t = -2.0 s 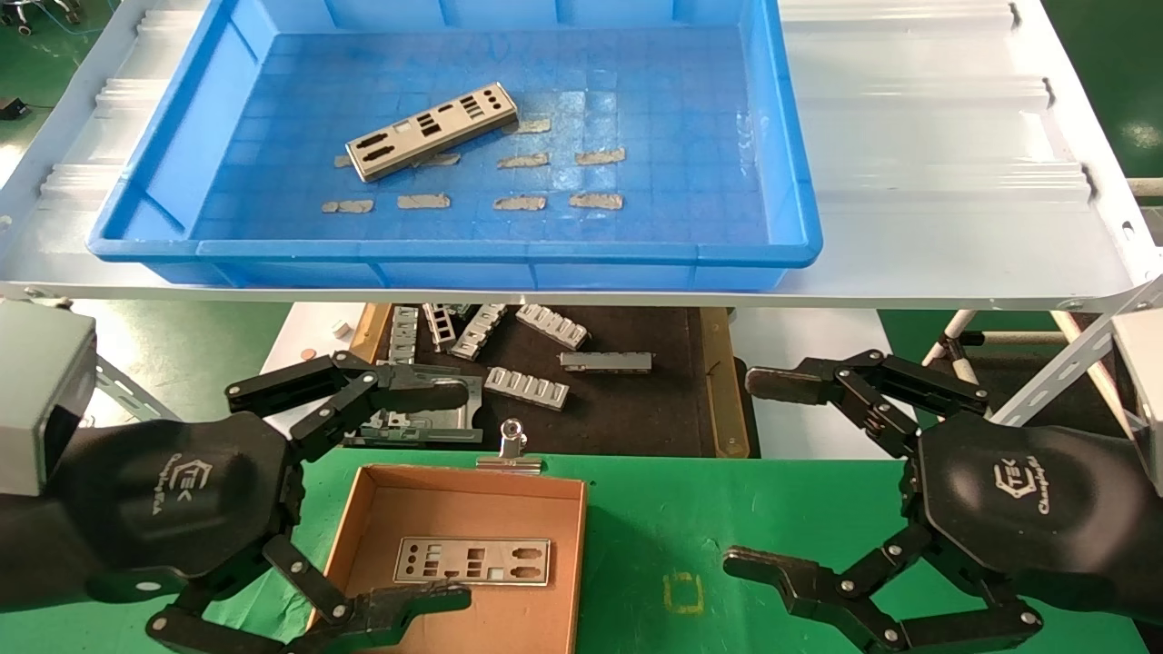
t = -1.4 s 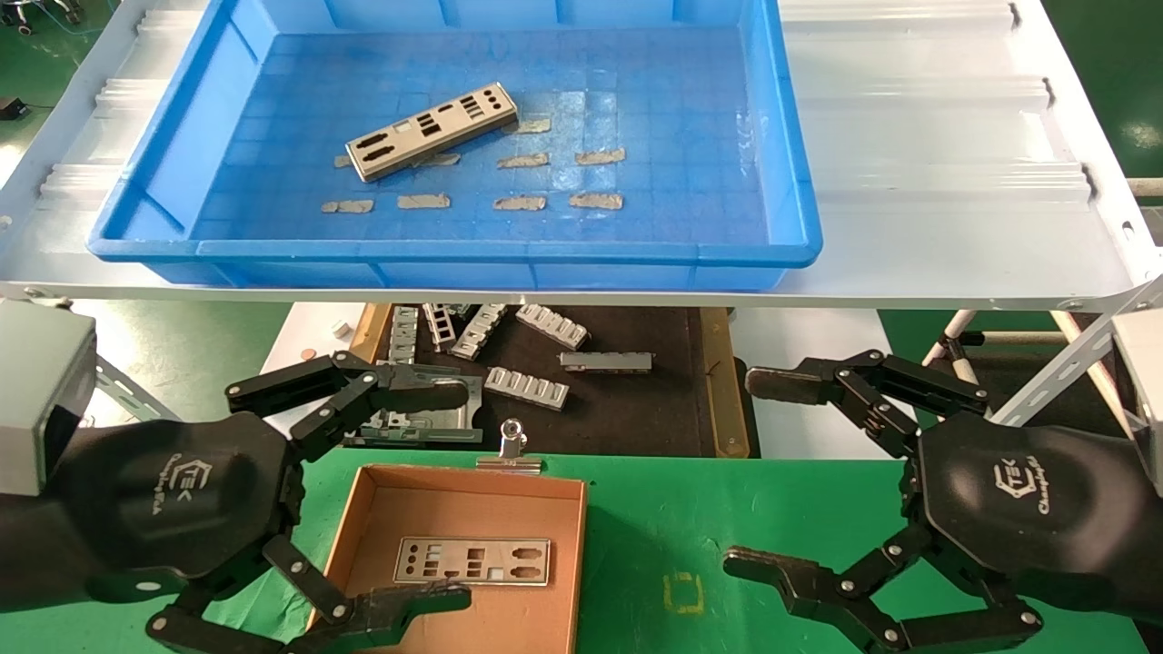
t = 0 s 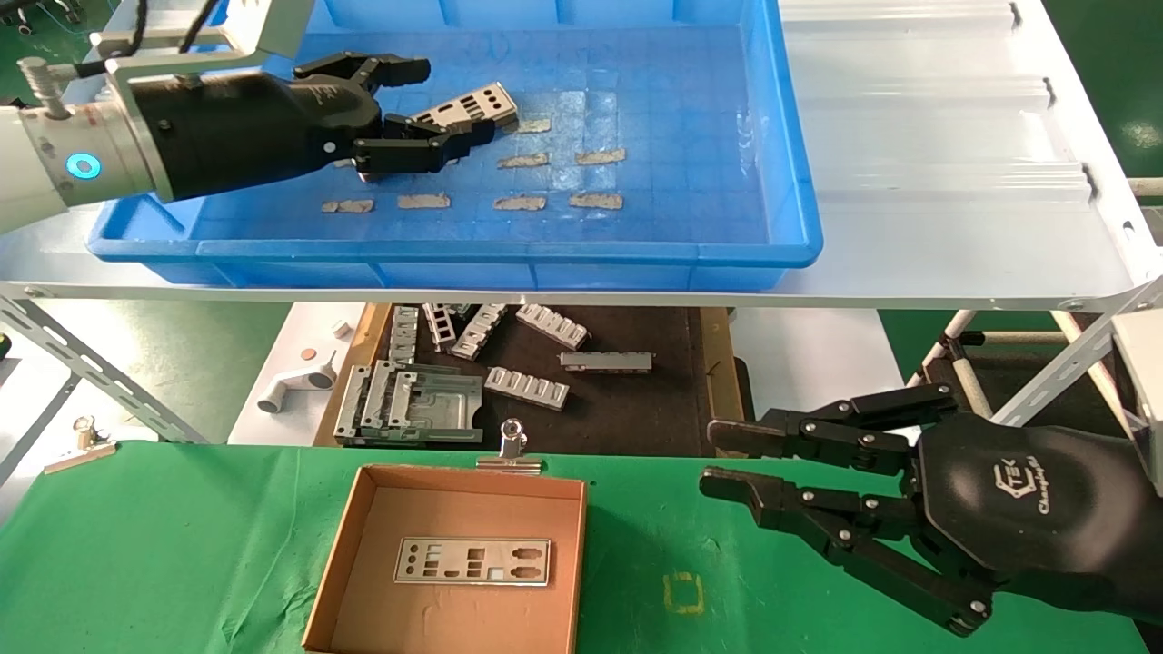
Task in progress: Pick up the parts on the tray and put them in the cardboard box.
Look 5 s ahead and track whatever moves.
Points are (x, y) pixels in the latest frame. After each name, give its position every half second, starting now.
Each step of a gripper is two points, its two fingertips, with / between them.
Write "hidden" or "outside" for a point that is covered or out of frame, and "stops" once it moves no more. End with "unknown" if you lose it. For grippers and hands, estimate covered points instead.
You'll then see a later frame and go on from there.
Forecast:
left gripper: (431, 69)/(494, 129) (413, 71)/(482, 125) (418, 74)/(485, 127) (433, 85)/(487, 129) (445, 89)/(482, 118) (443, 86)/(479, 115) (441, 83)/(477, 112) (438, 83)/(480, 118) (435, 85)/(487, 130) (437, 85)/(485, 126) (441, 85)/(480, 119)

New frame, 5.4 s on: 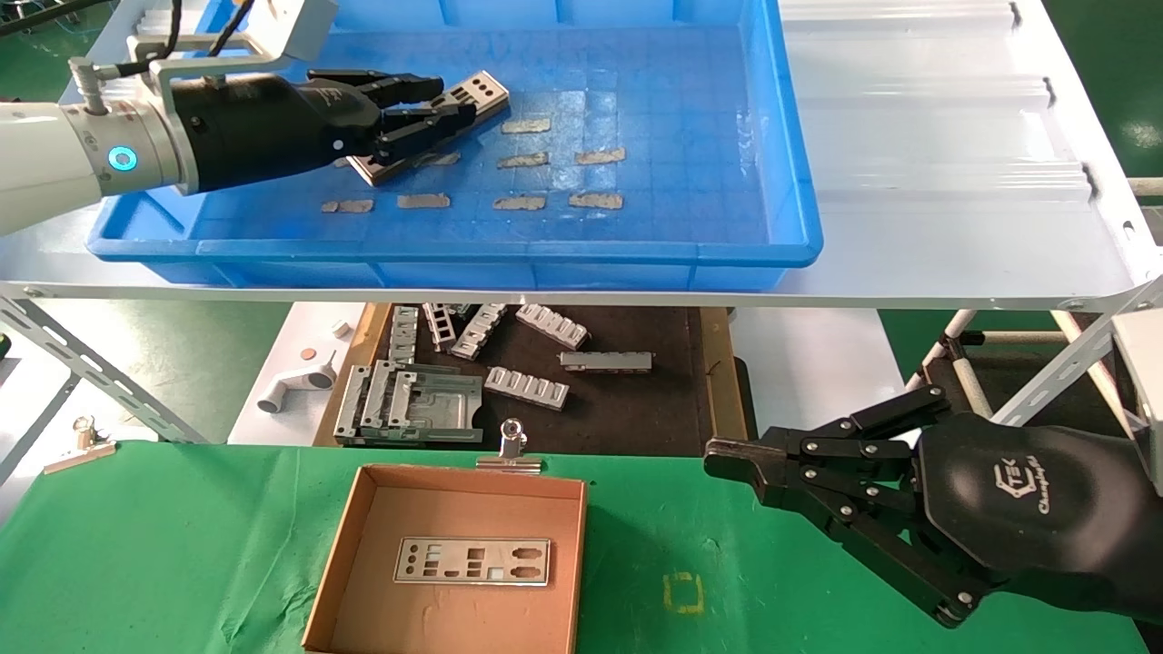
metal I/O shield plate: (427, 124) (433, 71) (443, 118) (436, 360) (451, 547) (465, 556) stops
left gripper: (443, 85)/(476, 113) (449, 29)/(482, 62) (467, 78)/(485, 140) (454, 322)/(447, 400) (487, 520)/(480, 578) (499, 530)/(495, 583) (507, 529)/(506, 578) (508, 520)/(509, 571) (504, 509)/(507, 577) (493, 489)/(501, 587) (494, 446)/(514, 562)

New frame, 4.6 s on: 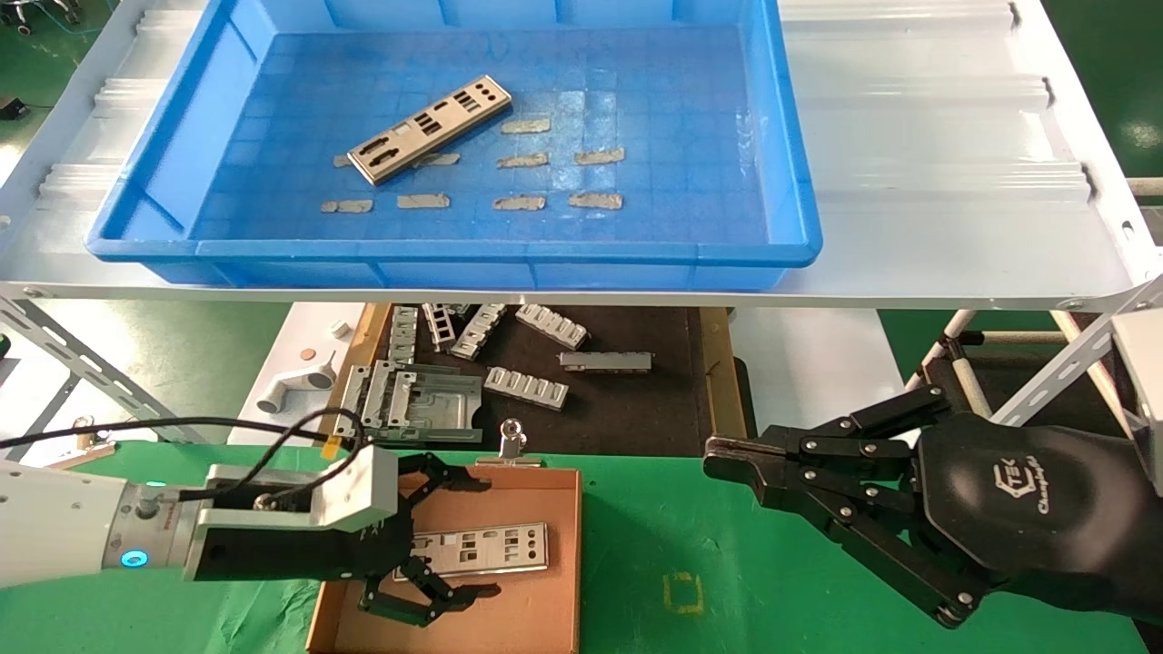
left gripper: (491, 485)/(500, 589) (494, 436)/(518, 556) (488, 414)/(506, 558) (481, 391)/(493, 561) (468, 395)/(473, 594) stops
right gripper: (705, 447)/(703, 465) (710, 425)/(700, 490) (727, 405)/(710, 523) (744, 385)/(721, 555) stops

